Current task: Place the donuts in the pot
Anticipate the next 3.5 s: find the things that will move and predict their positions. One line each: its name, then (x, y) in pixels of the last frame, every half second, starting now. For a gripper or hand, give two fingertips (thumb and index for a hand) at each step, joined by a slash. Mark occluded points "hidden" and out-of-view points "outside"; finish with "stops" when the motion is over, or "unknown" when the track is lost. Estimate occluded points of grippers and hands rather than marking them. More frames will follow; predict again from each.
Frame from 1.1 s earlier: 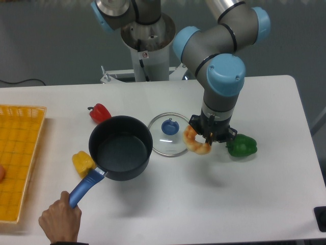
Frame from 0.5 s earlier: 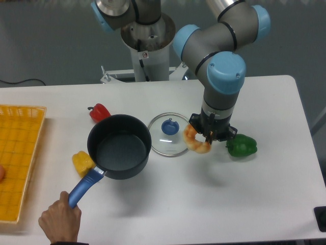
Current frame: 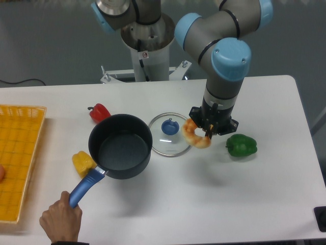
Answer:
glazed donut: (197, 134) (190, 125) (166, 117) (138, 128) (130, 134) (126, 136) (123, 138) (133, 154)
dark pot with blue handle: (118, 150) (120, 151) (123, 151) (123, 151) (124, 151) (125, 151) (124, 150) (124, 155)
human hand: (65, 193)/(79, 209) (67, 192)/(80, 208) (70, 191)/(84, 208) (70, 191)/(84, 208) (71, 191)/(84, 208) (72, 191)/(85, 208) (71, 191)/(84, 208) (72, 196)/(85, 211)
gripper: (210, 138)/(207, 137) (204, 130)/(201, 129) (181, 121)/(177, 120) (153, 132)/(149, 132) (145, 139)/(141, 139) (143, 140)/(139, 140) (139, 143)/(133, 141) (153, 141)/(121, 133)

